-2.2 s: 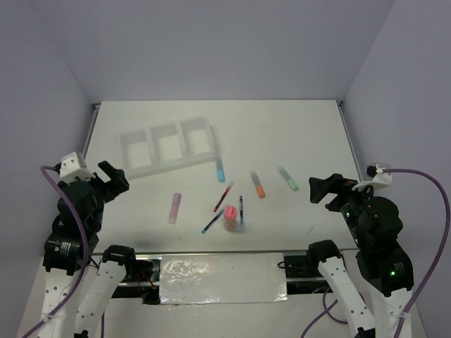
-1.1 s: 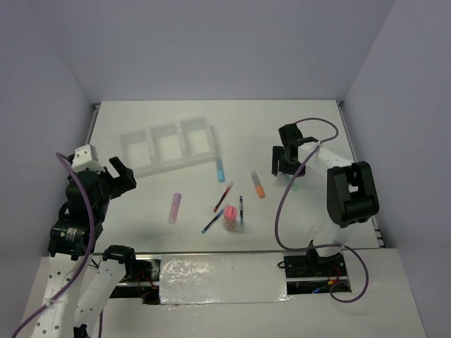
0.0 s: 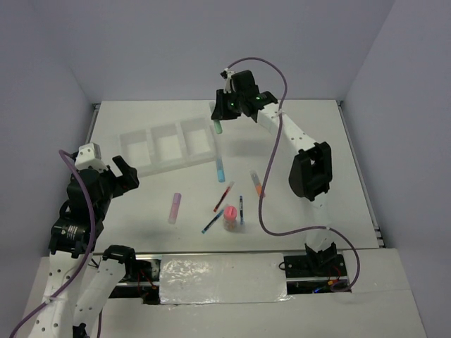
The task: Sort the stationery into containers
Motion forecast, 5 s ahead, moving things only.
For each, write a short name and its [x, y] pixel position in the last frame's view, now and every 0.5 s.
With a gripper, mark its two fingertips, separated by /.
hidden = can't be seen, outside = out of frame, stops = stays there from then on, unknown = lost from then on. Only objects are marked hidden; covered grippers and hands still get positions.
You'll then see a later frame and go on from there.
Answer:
green highlighter: [216, 118] [201, 135] [199, 141] [204, 141] stops
pink-purple highlighter: [175, 208] [175, 208] [175, 208] [174, 206] [183, 176] [193, 139] [192, 131] [195, 141] stops
orange highlighter: [258, 184] [258, 184] [258, 184] [258, 184] [258, 184] [258, 184] [258, 184] [258, 184] [246, 168] [221, 139] [203, 139]
robot's left gripper: [109, 177]/[135, 169] [113, 176]/[138, 169] [155, 185]/[178, 183] [164, 210]/[183, 208] [176, 200]/[182, 200] [194, 117]/[200, 116] [187, 128]/[198, 125] [174, 120]/[196, 114] [154, 146]/[178, 142] [159, 170]/[181, 164] [175, 171]/[197, 168]
robot's right gripper: [213, 119]/[217, 118] [195, 129]/[199, 129] [190, 122]/[208, 121] [227, 161]/[246, 157] [240, 167]/[259, 161] [235, 170]/[254, 165] [240, 166]/[261, 162] [246, 177]/[263, 175] [252, 181]/[257, 181] [209, 122]/[214, 122] [191, 124]/[206, 122]

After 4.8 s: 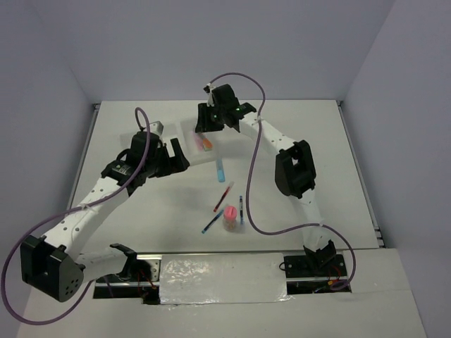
orange highlighter: [203, 139] hidden [189, 144] stops
blue highlighter: [220, 169] [220, 169] [220, 169] [225, 169] [216, 132] [194, 137] [195, 143] stops
robot's left gripper: [166, 168]/[188, 164] [196, 174]/[217, 172] [210, 168]/[229, 167] [226, 169]/[231, 169] [213, 131]/[219, 130] [183, 137]/[203, 131] [188, 143]/[211, 141] [172, 162]/[194, 163] [184, 182]/[203, 188] [212, 202]/[222, 220] [221, 209]/[226, 226]
robot's right gripper: [196, 131]/[204, 130] [225, 123]/[246, 124] [258, 152]/[280, 152] [264, 155]/[286, 153] [262, 159]/[284, 157] [258, 164]/[279, 163] [241, 198]/[258, 187] [223, 223]/[238, 207] [224, 212]/[233, 205] [222, 208]/[228, 202] [219, 216]/[222, 209]

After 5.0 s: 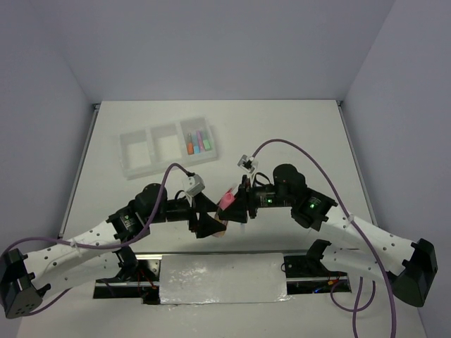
clear tube with pink cap: [223, 214] [223, 202] [141, 151] [127, 141] [135, 151] [138, 153] stops
dark blue pen: [242, 214] [242, 214] [242, 214] [242, 214] [242, 214] [242, 214] [241, 215] [240, 218] hidden hidden [163, 147]
robot's left gripper: [220, 209]/[226, 226] [221, 198]/[227, 208] [130, 150]/[144, 144] [117, 142]/[129, 137] [119, 143]/[137, 135] [118, 139]/[141, 131] [117, 175]/[142, 169] [118, 172]/[144, 167] [111, 172]/[137, 166] stops
robot's right gripper: [219, 216]/[222, 209] [220, 198]/[228, 188] [254, 162]/[271, 163] [256, 167]/[275, 166] [251, 174]/[270, 174] [241, 196]/[252, 195] [239, 213]/[243, 213] [230, 204]/[230, 204] [166, 144]/[166, 144] [170, 125]/[171, 125] [155, 134]/[174, 124]

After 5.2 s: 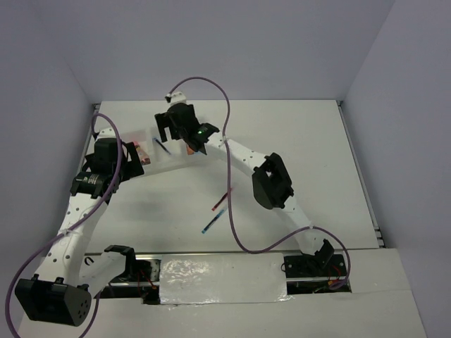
red pen: [224, 197] [224, 197] [224, 197] [223, 196] [190, 179] [167, 152] [168, 139] [168, 140] [168, 148] stops
robot's right gripper: [163, 132]/[184, 125] [216, 158]/[234, 166] [220, 179]/[233, 186] [228, 191]/[231, 192] [212, 182]/[212, 182] [152, 136]/[152, 136] [161, 126]/[161, 126] [152, 129]/[162, 121] [180, 136]/[203, 134] [206, 189]/[219, 194] [211, 210]/[222, 215]

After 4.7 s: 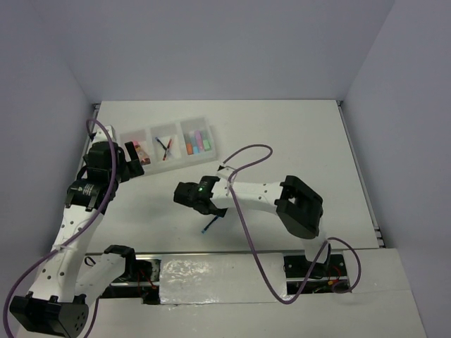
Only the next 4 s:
light blue pen: [215, 219] [215, 219] [209, 215] hidden hidden [178, 146] stops
robot's left gripper: [111, 171]/[137, 164] [111, 171]/[137, 164] [110, 171]/[136, 164] [101, 174]/[127, 164] [100, 174]/[127, 165] [103, 174]/[129, 165] [98, 174]/[125, 164] [84, 178]/[112, 165] [81, 188]/[108, 174]
robot's right gripper: [211, 201]/[223, 207] [212, 215]/[220, 218] [213, 213]/[213, 213] [157, 143]/[157, 143] [151, 127]/[151, 127] [151, 137]/[165, 120] [235, 119]/[264, 111] [300, 173]/[329, 173] [300, 182]/[328, 181]

